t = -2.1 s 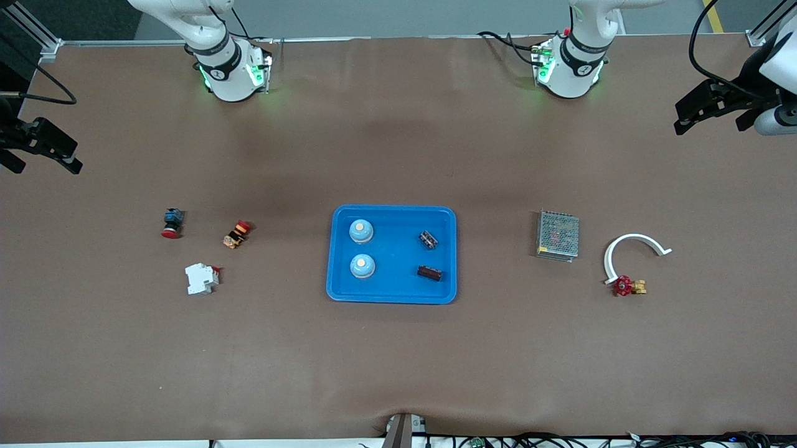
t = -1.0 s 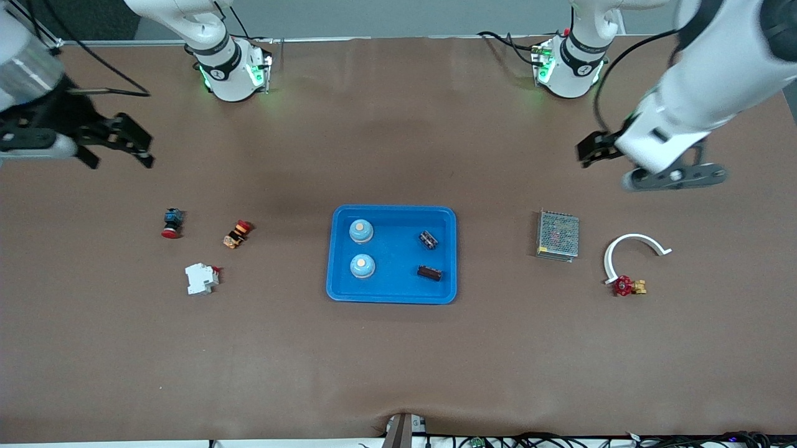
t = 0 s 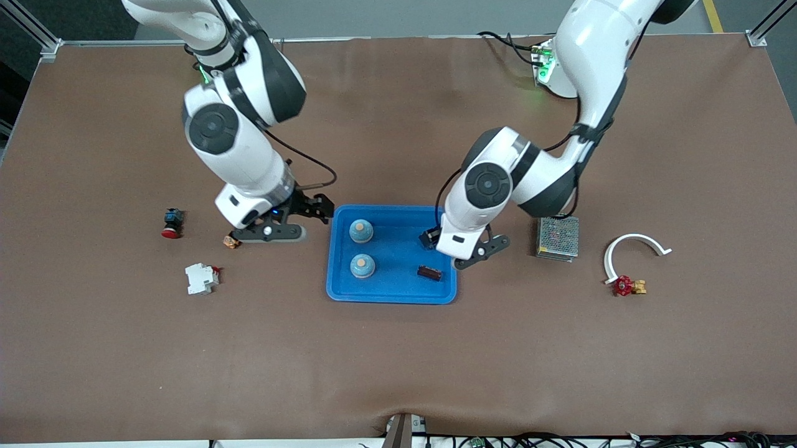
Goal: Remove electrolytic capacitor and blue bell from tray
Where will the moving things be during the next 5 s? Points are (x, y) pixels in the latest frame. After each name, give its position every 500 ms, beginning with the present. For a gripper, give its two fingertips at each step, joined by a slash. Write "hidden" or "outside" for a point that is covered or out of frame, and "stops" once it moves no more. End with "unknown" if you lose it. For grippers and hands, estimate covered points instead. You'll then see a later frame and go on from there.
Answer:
robot's left gripper: (431, 241)/(462, 226) (418, 244)/(438, 229) (417, 243)/(432, 230) (419, 241)/(428, 234) (425, 249)/(434, 241) (475, 238)/(485, 229) (552, 230)/(564, 222) (587, 236)/(598, 228) (621, 243)/(632, 236) (640, 252)/(651, 246) (632, 264)/(642, 258)
robot's right gripper: (287, 221)/(326, 220) (317, 235)/(353, 233) (328, 237)/(362, 234) (336, 234)/(369, 231) (339, 237)/(371, 234) (344, 237)/(375, 233) (344, 236)/(376, 232) (344, 236)/(375, 232) (345, 236)/(373, 232) (349, 236)/(370, 233) (344, 236)/(366, 234)

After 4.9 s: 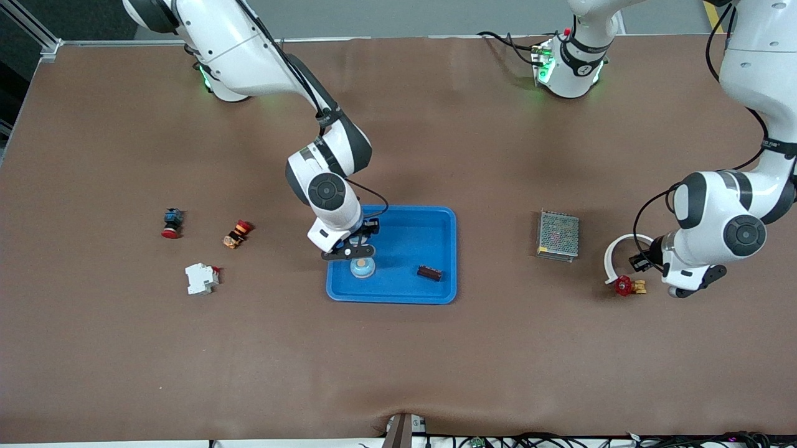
blue bell: (359, 235) (317, 250) (239, 263) (205, 272) (178, 279) (152, 286) (156, 288) (156, 289) (156, 289) (154, 289) hidden
robot's left gripper: (634, 261)/(644, 255) (630, 268)/(644, 260) (625, 273)/(654, 257) (585, 277)/(612, 256) (509, 279)/(532, 252) (442, 284)/(459, 259) (423, 284)/(433, 265) (424, 281)/(432, 262) (425, 276)/(430, 266) (434, 281)/(438, 270) (469, 275)/(475, 264)
robot's right gripper: (346, 237)/(367, 234) (307, 243)/(330, 237) (228, 271)/(249, 258) (159, 281)/(177, 262) (132, 294)/(147, 273) (144, 298)/(157, 278) (149, 300)/(163, 281) (148, 302)/(162, 281) (140, 307)/(162, 278) (133, 307)/(158, 279) (147, 295)/(180, 275)

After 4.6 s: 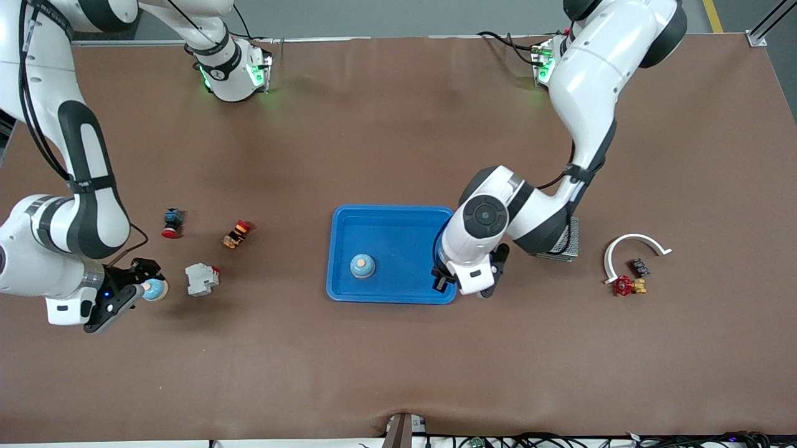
dark brown capacitor: (443, 275) hidden hidden hidden hidden hidden (625, 216) (613, 221) stops
robot's left gripper: (439, 280)/(444, 269) (482, 270)/(490, 260) (546, 253)/(556, 244) (610, 228)/(621, 220) (645, 212)/(656, 206) (638, 213)/(648, 207) (616, 220)/(625, 214) (605, 224)/(615, 218) (611, 234)/(637, 218) (646, 254)/(676, 236) (685, 254)/(721, 236)
robot's right gripper: (133, 304)/(160, 278) (156, 291)/(191, 274) (206, 277)/(242, 274) (258, 275)/(293, 281) (305, 273)/(338, 282) (327, 270)/(360, 278) (336, 267)/(368, 273) (342, 265)/(374, 270) (346, 265)/(377, 270) stops

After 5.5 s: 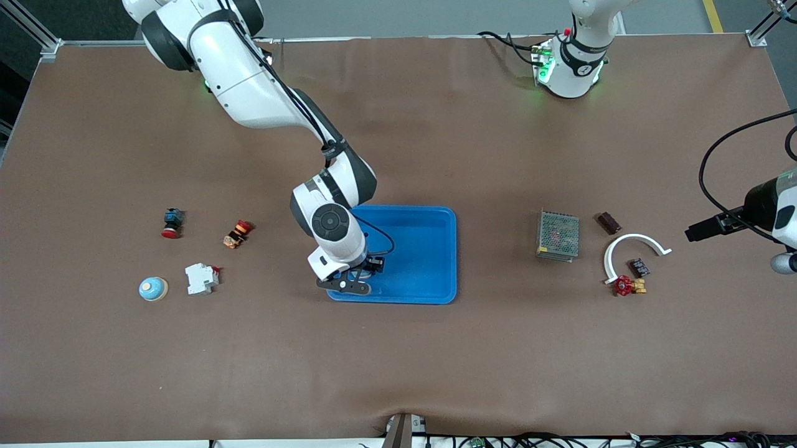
blue bell: (362, 266) (353, 259) (309, 240) (237, 227) (187, 226) (186, 227) (186, 228) (188, 229) (194, 230) (200, 231) (203, 231)
robot's left gripper: (691, 236)/(735, 222) (679, 208)/(729, 197) (681, 171)/(734, 162) (684, 160)/(739, 153) (680, 158)/(735, 152) (678, 159)/(733, 152) (680, 159)/(735, 153) (680, 161)/(735, 154) (680, 162)/(735, 155) (675, 161)/(729, 155) (669, 162)/(724, 156)
robot's right gripper: (351, 267)/(373, 271) (346, 259)/(369, 262) (297, 231)/(325, 228) (216, 226)/(244, 214) (162, 234)/(187, 219) (157, 241)/(179, 226) (161, 240)/(182, 225) (178, 236)/(197, 221) (188, 237)/(206, 223) stops

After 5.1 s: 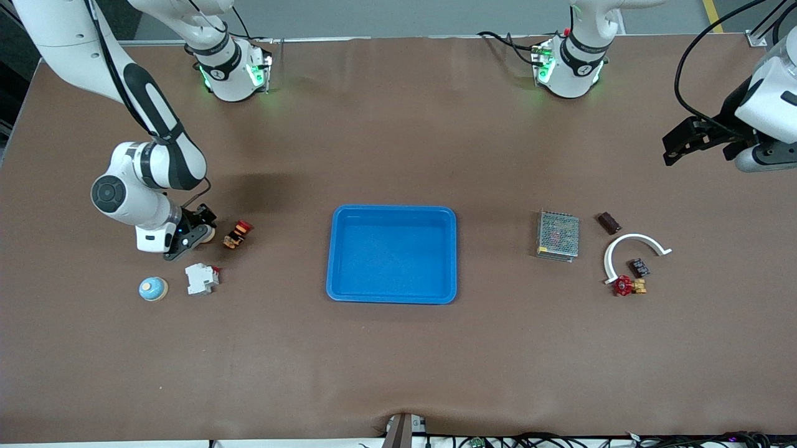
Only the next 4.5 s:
robot's left gripper: (668, 161)/(723, 156) (667, 161)/(722, 156) (667, 158)/(722, 153) (671, 151)/(726, 146) (671, 151)/(726, 146) (671, 149)/(726, 143) (667, 150)/(723, 145) (666, 150)/(722, 145) (665, 144)/(720, 139) (661, 143)/(715, 138)
robot's right gripper: (193, 240)/(211, 225) (187, 244)/(212, 224) (171, 245)/(198, 224) (145, 235)/(180, 218) (100, 232)/(143, 218) (26, 207)/(80, 203) (24, 191)/(78, 189) (35, 172)/(87, 172) stops

